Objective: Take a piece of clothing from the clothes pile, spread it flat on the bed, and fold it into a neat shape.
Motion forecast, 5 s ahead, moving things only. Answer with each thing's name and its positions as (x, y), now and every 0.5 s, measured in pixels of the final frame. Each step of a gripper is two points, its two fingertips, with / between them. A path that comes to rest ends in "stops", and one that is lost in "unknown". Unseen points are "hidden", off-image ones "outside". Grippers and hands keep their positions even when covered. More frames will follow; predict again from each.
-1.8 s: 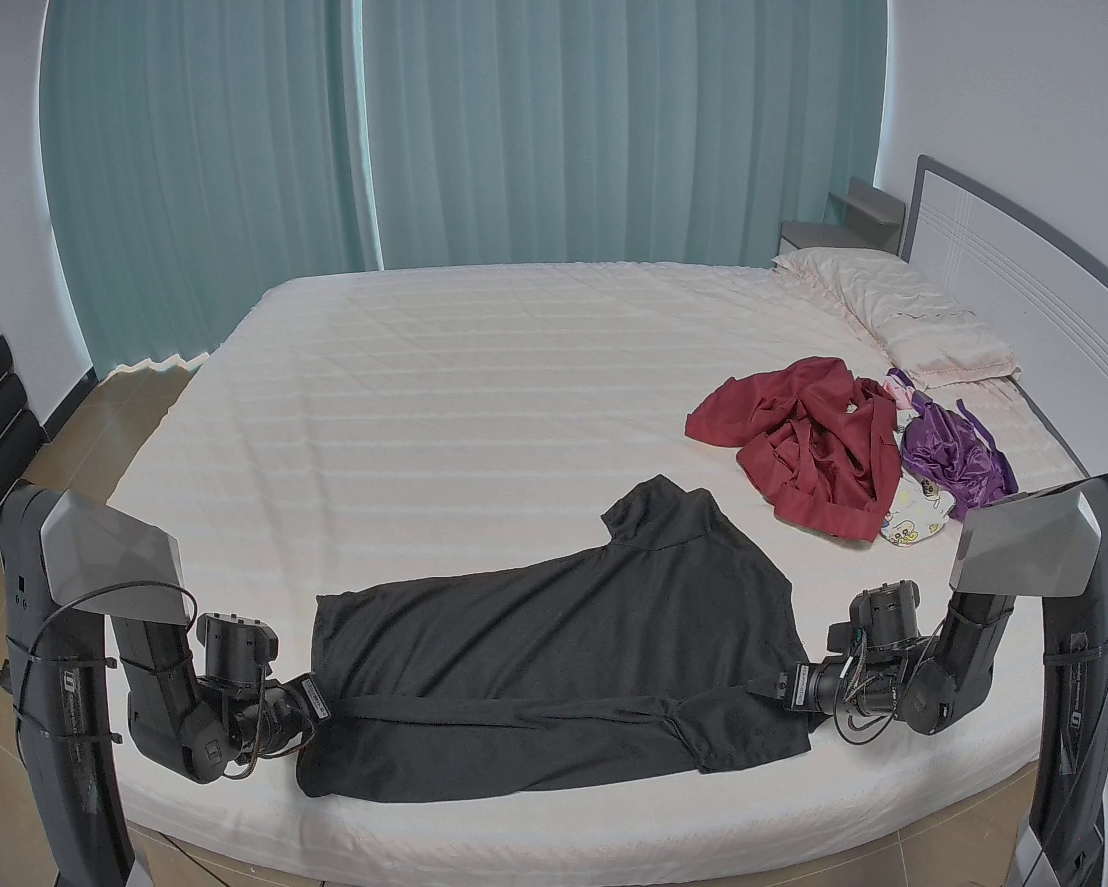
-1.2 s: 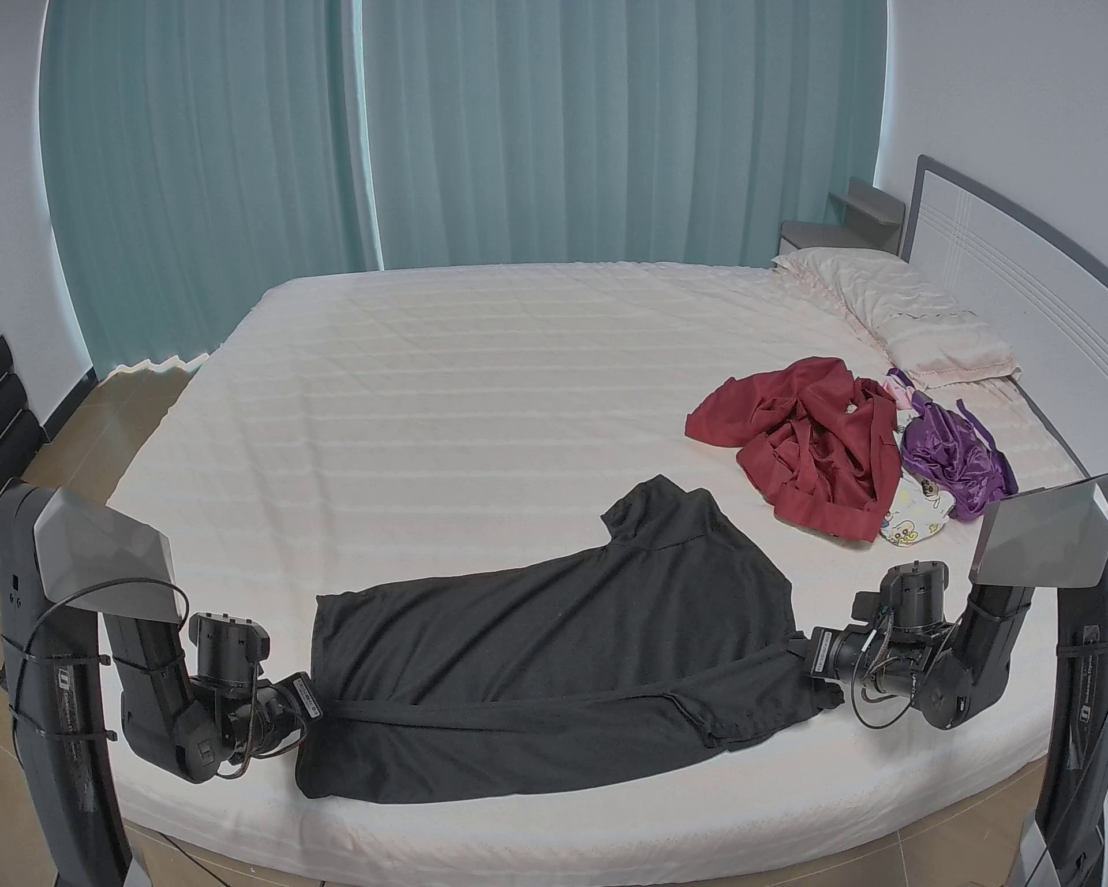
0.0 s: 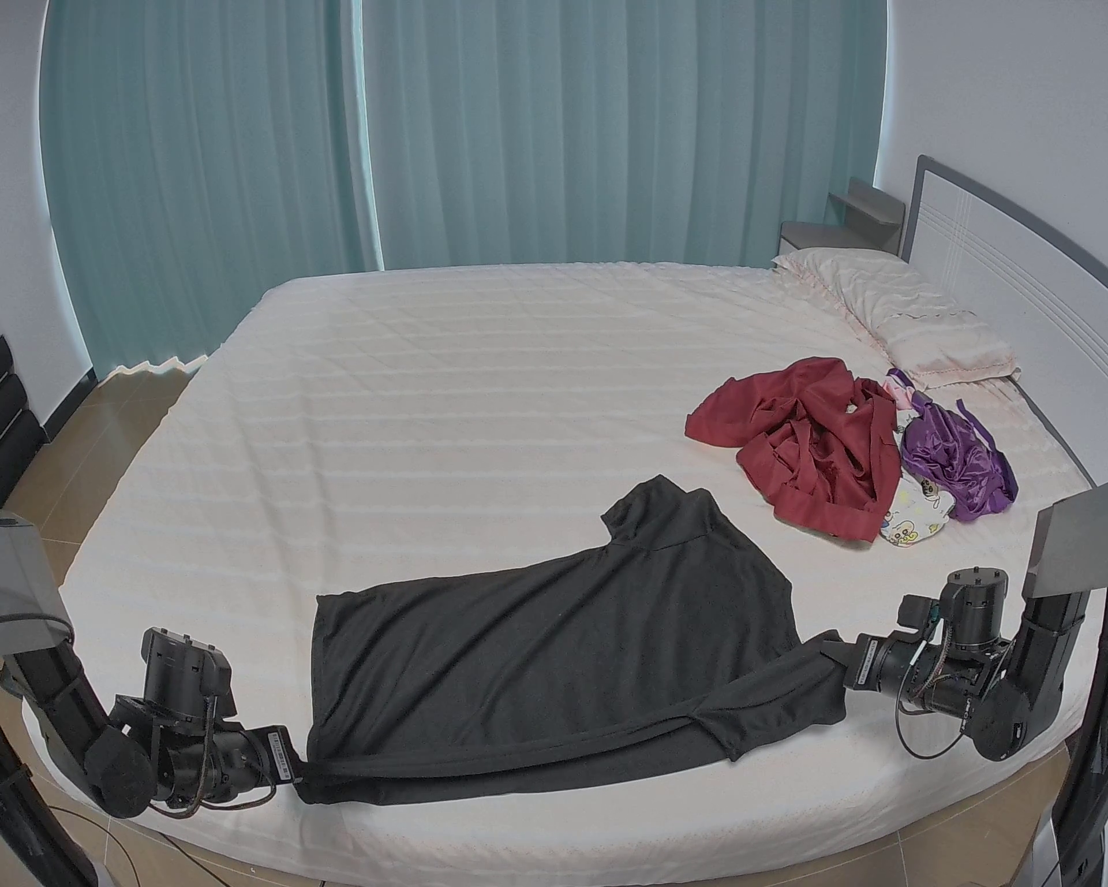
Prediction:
black T-shirt: (580, 662) (578, 663) (576, 663) (578, 662) (578, 660) (577, 660) (576, 670) (576, 688) (576, 705) (570, 714) (560, 718)
robot's left gripper: (287, 754)/(291, 754) (285, 781)/(290, 781) (290, 731)/(295, 730) (306, 708)/(310, 707) (310, 710)/(314, 708) (293, 719)/(330, 700) (284, 725)/(342, 687) (279, 705)/(329, 659) (280, 709)/(329, 664) (284, 710)/(332, 663) (267, 692)/(317, 645)
robot's right gripper: (826, 643)/(829, 644) (837, 666)/(841, 666) (827, 640)/(831, 640) (806, 630)/(810, 630) (791, 620)/(794, 620) (774, 618)/(794, 622) (775, 597)/(823, 621) (779, 597)/(826, 626) stops

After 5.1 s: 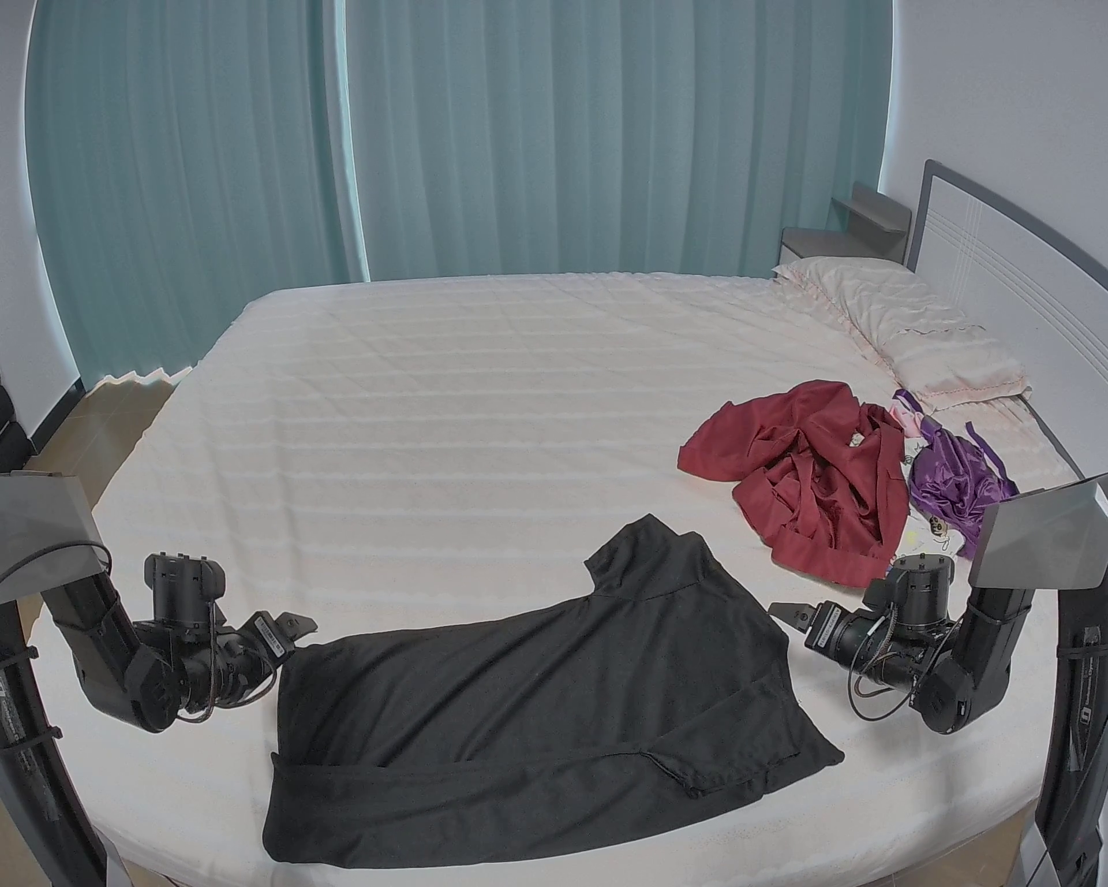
robot's left gripper: (262, 673)/(312, 627) (271, 651)/(328, 622) (297, 648)/(323, 636) (294, 630)/(298, 628) (290, 617)/(294, 615) (291, 627)/(295, 624) (291, 628)/(295, 626) (285, 618)/(289, 615) (274, 612)/(278, 609) (264, 603)/(267, 600) (261, 598)/(265, 596)
robot's right gripper: (773, 606)/(821, 634) (769, 611)/(817, 638) (768, 613)/(816, 640) (752, 598)/(802, 623) (710, 555)/(766, 571) (685, 555)/(742, 555) (677, 555)/(715, 554) (706, 532)/(710, 532) (725, 533)/(728, 533) (728, 533)/(731, 534) (739, 541)/(742, 541)

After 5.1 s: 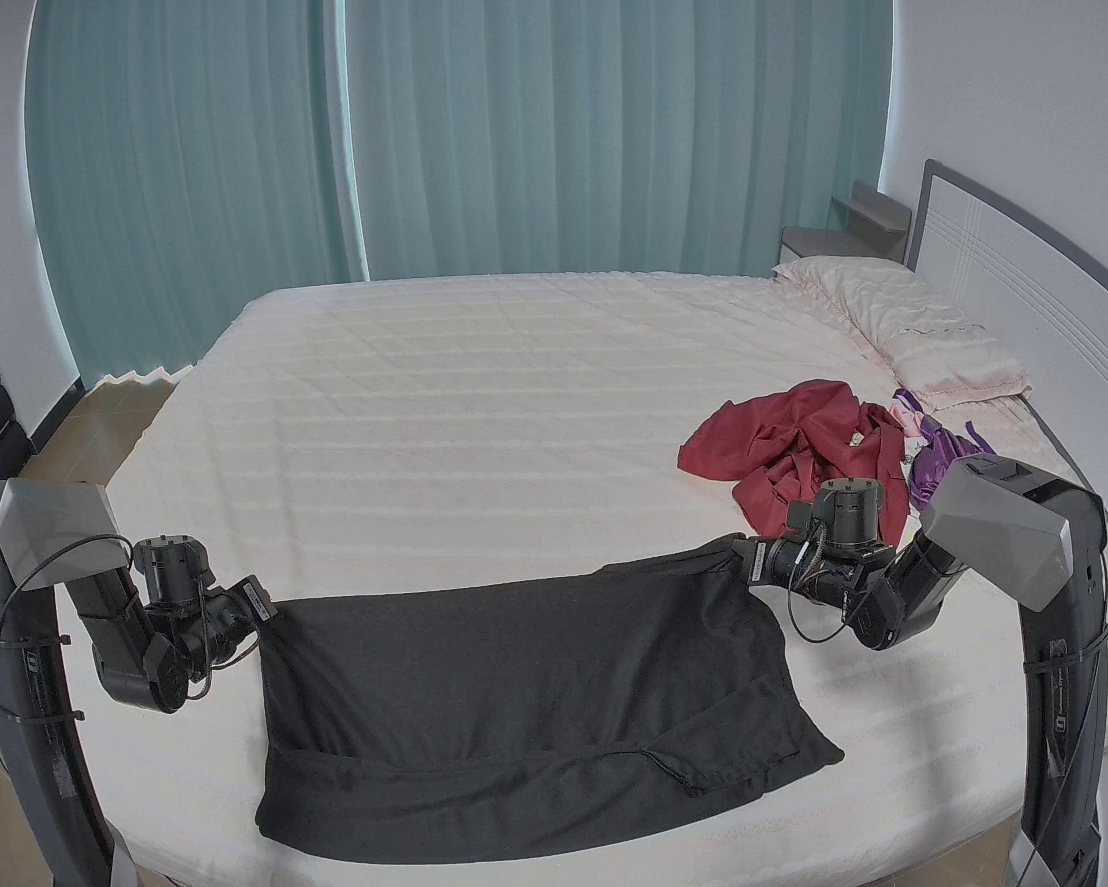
black T-shirt: (544, 707) (545, 719) (545, 735) (551, 753) stops
robot's left gripper: (260, 598)/(264, 595) (257, 612)/(261, 610) (254, 639)/(258, 638) (257, 680)/(262, 679) (266, 736)/(277, 736) (234, 736)/(293, 720) (262, 692)/(286, 633) (273, 694)/(299, 637) (274, 699)/(302, 644) (275, 702)/(303, 647) (268, 707)/(303, 657)
robot's right gripper: (742, 541)/(745, 541) (757, 563)/(760, 563) (768, 594)/(771, 594) (773, 637)/(776, 637) (769, 678)/(785, 675) (764, 643)/(820, 640) (710, 658)/(766, 658) (705, 663)/(747, 666) (754, 693)/(757, 693) (749, 706)/(783, 701) (727, 665)/(779, 672)

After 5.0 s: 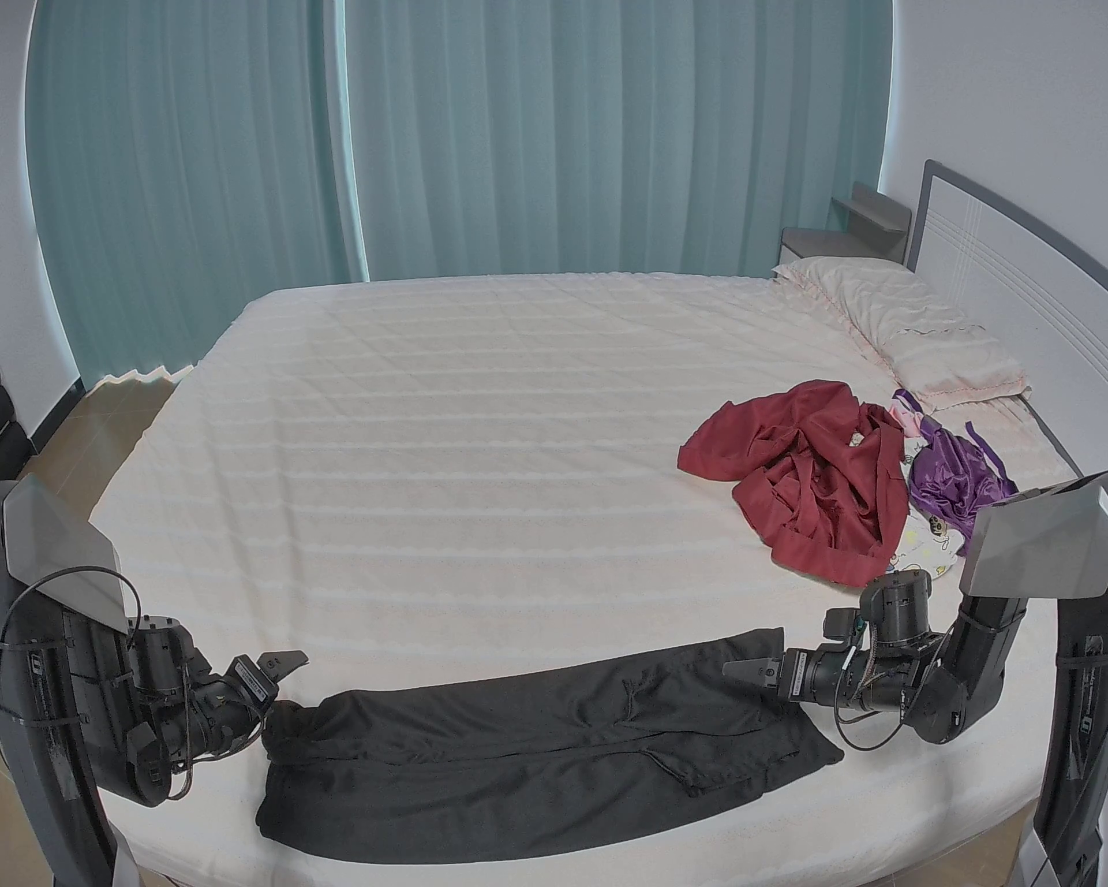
black T-shirt: (551, 757) (550, 728) (549, 700) stops
robot's left gripper: (268, 707)/(303, 657) (265, 715)/(302, 666) (263, 716)/(309, 671) (285, 706)/(292, 701) (270, 724)/(274, 722) (266, 714)/(269, 712) (265, 709)/(268, 707) (265, 711)/(268, 709) (270, 719)/(274, 717) (241, 724)/(296, 689) (257, 679)/(304, 639)
robot's right gripper: (727, 665)/(779, 672) (723, 668)/(774, 675) (721, 672)/(773, 678) (720, 675)/(772, 680) (726, 671)/(777, 677) (743, 636)/(793, 648) (737, 623)/(768, 632) (765, 611)/(767, 612) (775, 609)/(777, 610) (755, 605)/(799, 626) (762, 600)/(805, 626)

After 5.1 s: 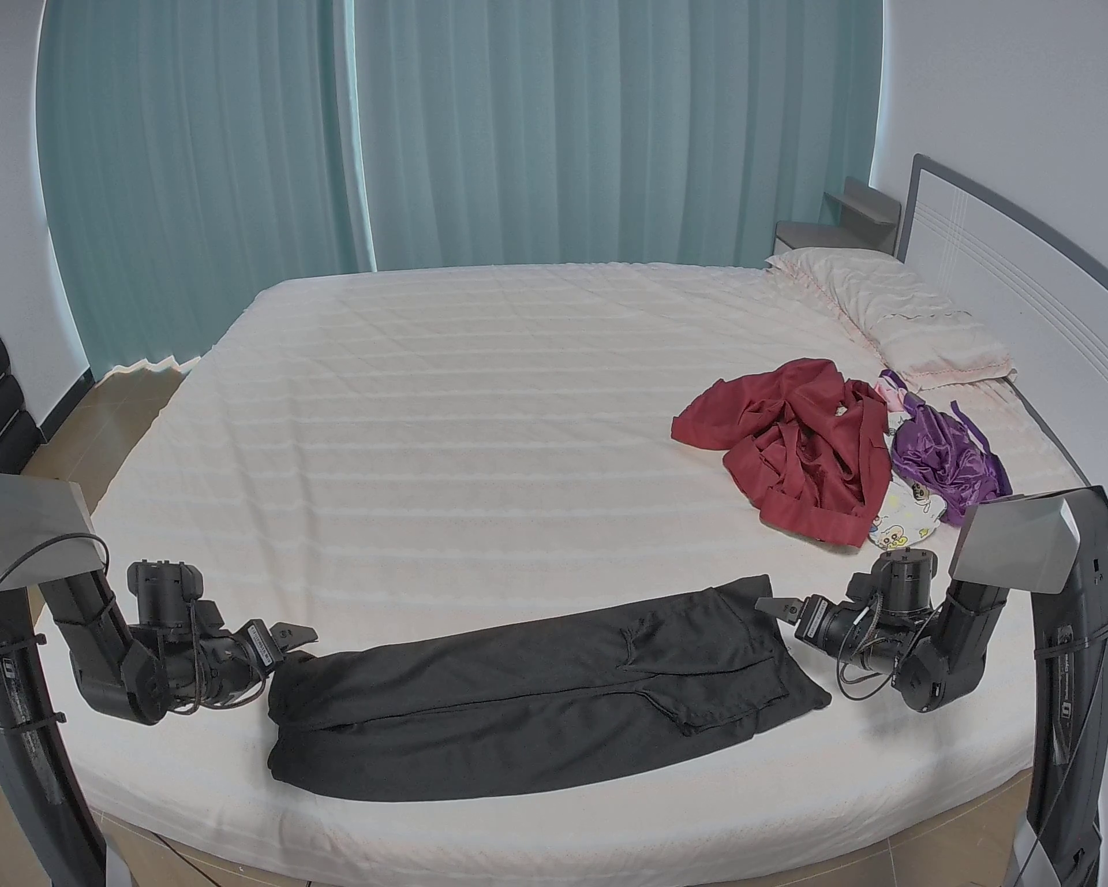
robot's left gripper: (265, 673)/(313, 636) (275, 662)/(326, 636) (285, 661)/(309, 649) (289, 646)/(291, 644) (275, 628)/(278, 626) (276, 628)/(279, 626) (276, 628)/(279, 626) (276, 629)/(279, 626) (262, 647)/(296, 613) (247, 663)/(291, 631) (246, 729)/(304, 720)
robot's right gripper: (761, 601)/(804, 627) (756, 605)/(799, 630) (755, 606)/(798, 630) (748, 619)/(794, 641) (746, 614)/(791, 636) (729, 614)/(775, 633) (757, 625)/(761, 627) (764, 625)/(767, 626) (752, 621)/(783, 634) (763, 603)/(808, 625) (763, 606)/(808, 628)

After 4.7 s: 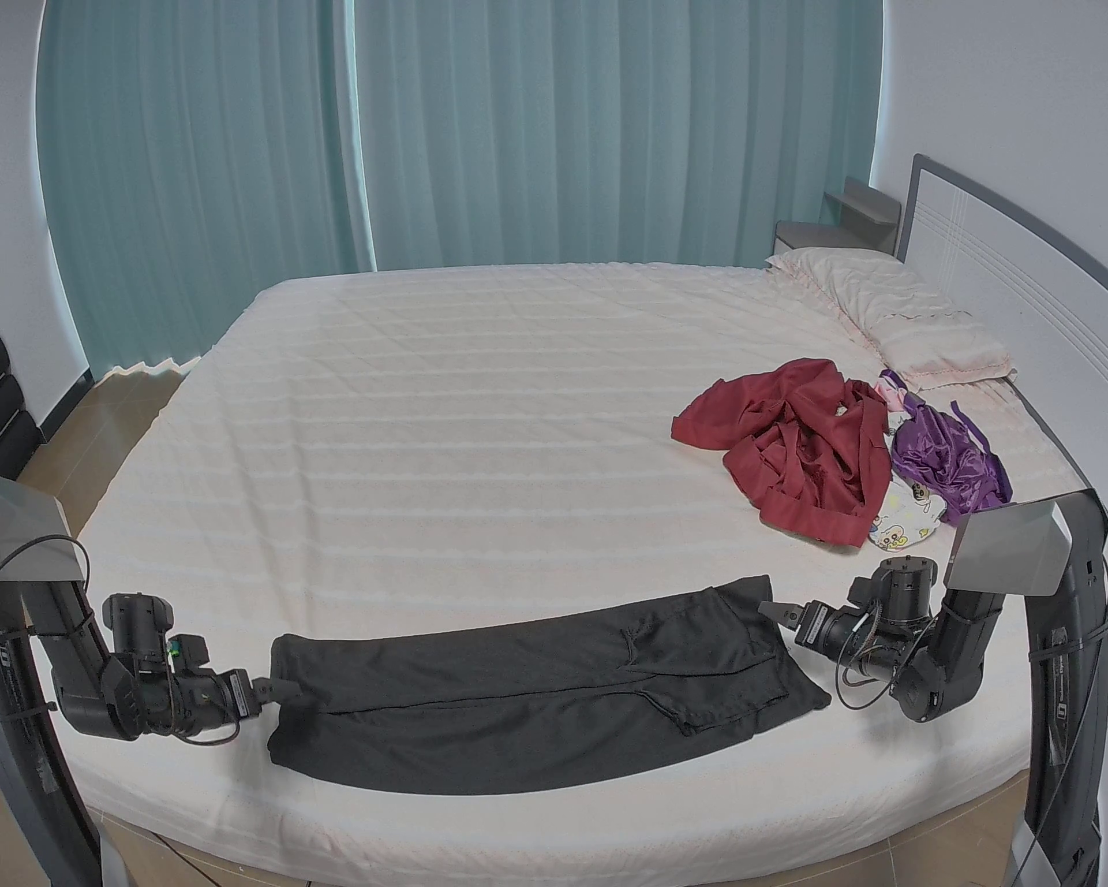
robot's left gripper: (246, 704)/(297, 688) (254, 740)/(313, 732) (265, 748)/(301, 747) (268, 774)/(272, 775) (240, 765)/(295, 772) (267, 764)/(325, 741) (282, 756)/(335, 725) stops
robot's right gripper: (763, 605)/(809, 627) (762, 606)/(808, 627) (760, 606)/(806, 628) (760, 606)/(806, 627) (765, 599)/(811, 621) (753, 607)/(801, 636) (742, 644)/(791, 680) (757, 664)/(778, 677) (779, 682)/(782, 684) (772, 679)/(805, 697) (747, 633)/(803, 664)

